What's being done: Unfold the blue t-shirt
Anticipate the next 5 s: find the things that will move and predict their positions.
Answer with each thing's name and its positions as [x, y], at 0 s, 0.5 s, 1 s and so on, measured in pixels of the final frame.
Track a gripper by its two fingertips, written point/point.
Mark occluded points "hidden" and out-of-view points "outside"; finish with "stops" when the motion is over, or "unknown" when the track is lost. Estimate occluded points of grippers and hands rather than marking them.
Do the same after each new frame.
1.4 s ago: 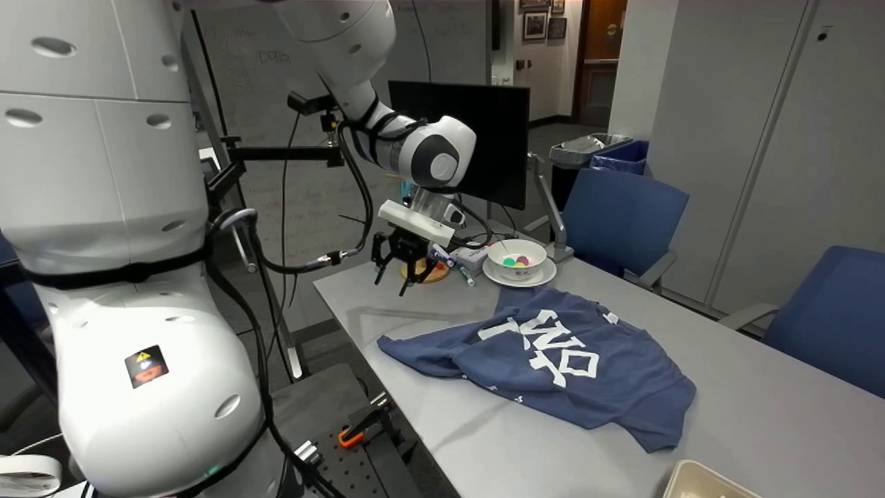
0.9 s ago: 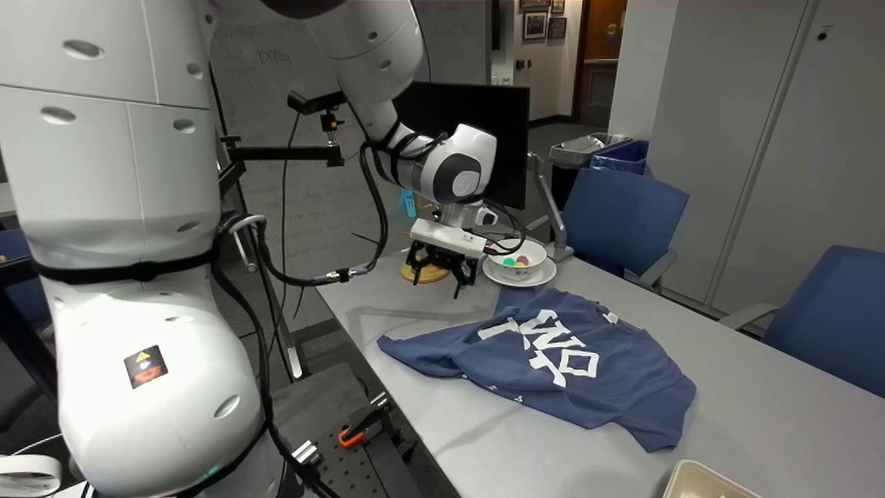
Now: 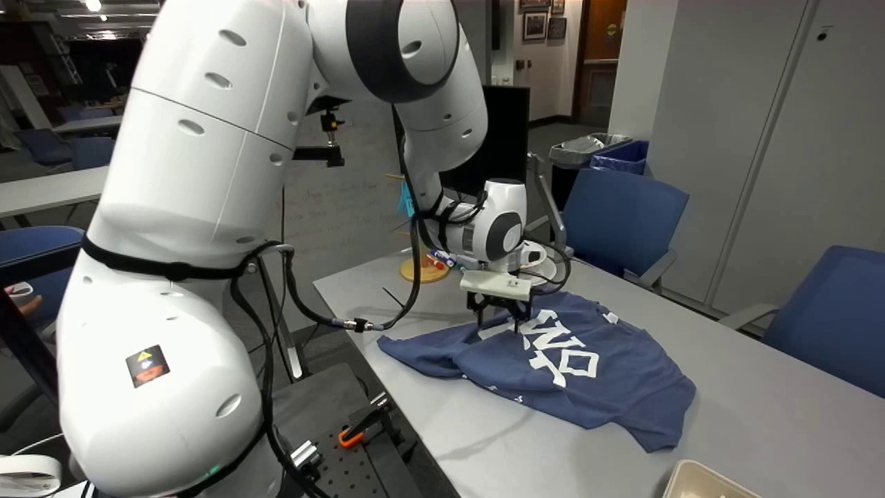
blue t-shirt with white lettering: [550, 362] [550, 362] [550, 362] [552, 365] [554, 367] [559, 373] [558, 385] [549, 398] stops
gripper: [515, 331]/[482, 324] [521, 342]/[490, 335] [511, 343]/[497, 339] [513, 346]/[512, 346] [523, 366]/[521, 365] [526, 391]/[525, 390] [493, 417]/[490, 416] [463, 438]/[434, 419] [498, 395]/[453, 368] [517, 306]/[474, 288] [527, 272]/[482, 257]

